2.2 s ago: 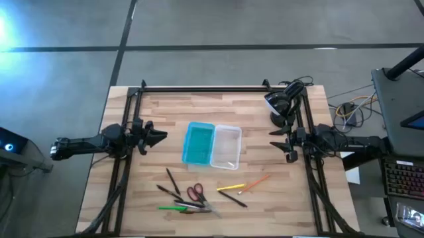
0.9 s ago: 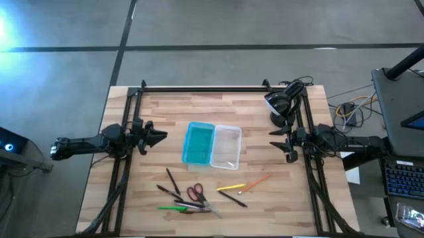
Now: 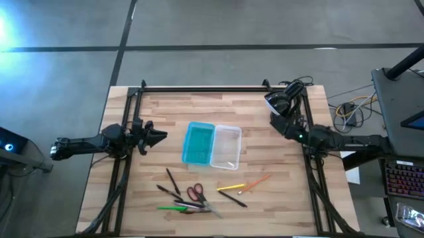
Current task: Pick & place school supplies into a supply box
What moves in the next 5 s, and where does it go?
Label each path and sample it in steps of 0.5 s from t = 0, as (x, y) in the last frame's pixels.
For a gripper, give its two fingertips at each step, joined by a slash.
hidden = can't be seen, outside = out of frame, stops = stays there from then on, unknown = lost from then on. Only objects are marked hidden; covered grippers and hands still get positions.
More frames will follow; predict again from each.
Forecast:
robot's left gripper: (168, 135)/(168, 137) (168, 134)/(168, 136) (163, 121)/(162, 120) (175, 124)/(175, 124) (204, 147)/(206, 149) (215, 160)/(217, 162) (230, 172)/(231, 174) (235, 183)/(236, 186) (236, 188)/(237, 191) (239, 190)/(241, 193) (240, 187)/(241, 189)
robot's right gripper: (269, 123)/(269, 123) (262, 146)/(263, 147) (267, 156)/(270, 156) (271, 165)/(275, 164) (278, 169)/(280, 168) (274, 172)/(274, 172) (272, 174)/(272, 174) stops

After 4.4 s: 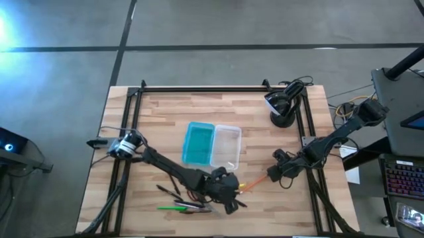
orange pencil: (254, 184) (254, 184) (254, 184) (254, 184) (254, 184) (254, 184) (254, 184) (254, 183) (254, 182) (253, 181) (246, 175)
robot's left gripper: (239, 190)/(240, 193) (240, 187)/(242, 190) (242, 189)/(245, 194) (241, 189)/(243, 194) (240, 189)/(243, 194) (239, 189)/(242, 194) (242, 187)/(245, 192) (242, 185)/(245, 190) (244, 186)/(245, 188) (243, 187)/(243, 187) (238, 181)/(238, 181)
robot's right gripper: (268, 174)/(268, 174) (270, 173)/(270, 173) (270, 174)/(270, 174) (270, 174)/(270, 174) (270, 174)/(270, 174) (271, 172)/(271, 172) (271, 172)/(271, 172) (271, 172)/(271, 172) (271, 172)/(271, 172) (270, 172)/(270, 172) (268, 158)/(268, 158)

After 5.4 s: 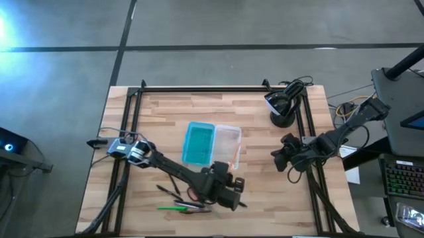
orange pencil: (233, 163) (231, 150) (230, 152) (235, 151) stops
red and black scissors: (202, 200) (202, 200) (202, 200) (202, 200) (202, 200) (202, 200) (202, 200) (202, 200) (202, 200) (203, 199) (209, 189)
robot's left gripper: (230, 171)/(230, 171) (230, 159)/(230, 159) (227, 159)/(229, 159) (226, 168)/(231, 171) (205, 199)/(208, 204) (192, 196)/(194, 201) (193, 191)/(192, 196) (198, 191)/(195, 195) (198, 192)/(195, 196) (197, 190)/(195, 193) (196, 189)/(195, 191)
robot's right gripper: (272, 154)/(272, 154) (272, 155)/(272, 155) (272, 155)/(272, 155) (273, 159)/(273, 159) (264, 174)/(264, 174) (253, 179)/(256, 173) (250, 181)/(252, 173) (253, 180)/(255, 172) (254, 179)/(256, 172) stops

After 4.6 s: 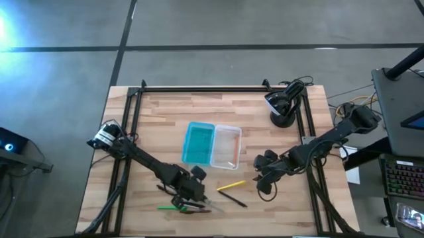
red and black scissors: (203, 198) (210, 187) (217, 176) (223, 165) (226, 154) (228, 147) (228, 148) (228, 149) (228, 149) (227, 150) (225, 151)
robot's left gripper: (197, 190)/(195, 193) (198, 189)/(196, 191) (204, 188)/(204, 191) (219, 160)/(221, 161) (219, 152)/(221, 153) (223, 153)/(225, 154) (228, 151)/(231, 152) (223, 155)/(226, 156) (222, 156)/(224, 157) (219, 155)/(222, 157) (221, 153)/(226, 157)
robot's right gripper: (254, 179)/(257, 171) (252, 173)/(256, 166) (259, 150)/(264, 146) (265, 146)/(270, 143) (270, 148)/(275, 145) (272, 148)/(278, 144) stops

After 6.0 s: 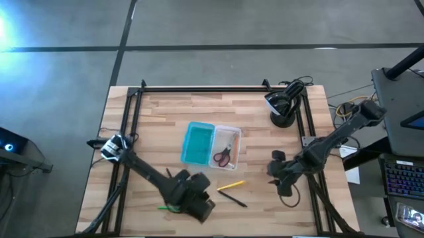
black pen: (173, 181) (173, 181) hidden hidden (172, 182) hidden hidden (221, 141) stops
robot's left gripper: (201, 185)/(205, 191) (173, 187)/(180, 187) (172, 184)/(178, 182) (169, 181)/(175, 179) (173, 177)/(174, 177) (184, 177)/(184, 177) (220, 145)/(221, 145) (220, 145)/(220, 145) (218, 140)/(221, 140) (207, 180)/(209, 184) (174, 196)/(174, 200)
robot's right gripper: (269, 182)/(268, 174) (257, 187)/(257, 179) (256, 183)/(256, 175) (256, 182)/(257, 174) (256, 181)/(257, 173) (254, 172)/(256, 164) (260, 160)/(263, 153) (261, 159)/(265, 153) (262, 160)/(265, 153) (263, 164)/(265, 156) (263, 164)/(265, 157)

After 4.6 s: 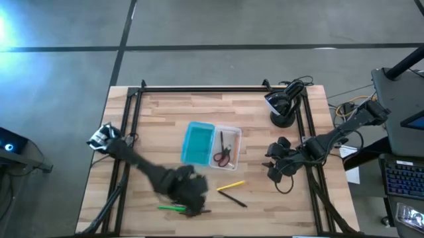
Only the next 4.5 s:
black pen with grip: (167, 194) hidden hidden hidden (187, 184) hidden hidden hidden (220, 147) (220, 147)
robot's left gripper: (199, 190)/(200, 195) (172, 196)/(171, 200) (169, 194)/(168, 199) (171, 195)/(171, 196) (209, 164)/(209, 164) (223, 144)/(223, 144) (221, 143)/(225, 143) (213, 188)/(214, 192) (209, 189)/(211, 192) (207, 191)/(209, 195)
robot's right gripper: (263, 164)/(265, 157) (263, 164)/(265, 157) (263, 164)/(266, 157) (263, 164)/(266, 157) (260, 156)/(265, 151) (261, 158)/(265, 153) (261, 158)/(266, 153) (266, 171)/(268, 164) (252, 190)/(250, 181) (244, 191)/(242, 182)

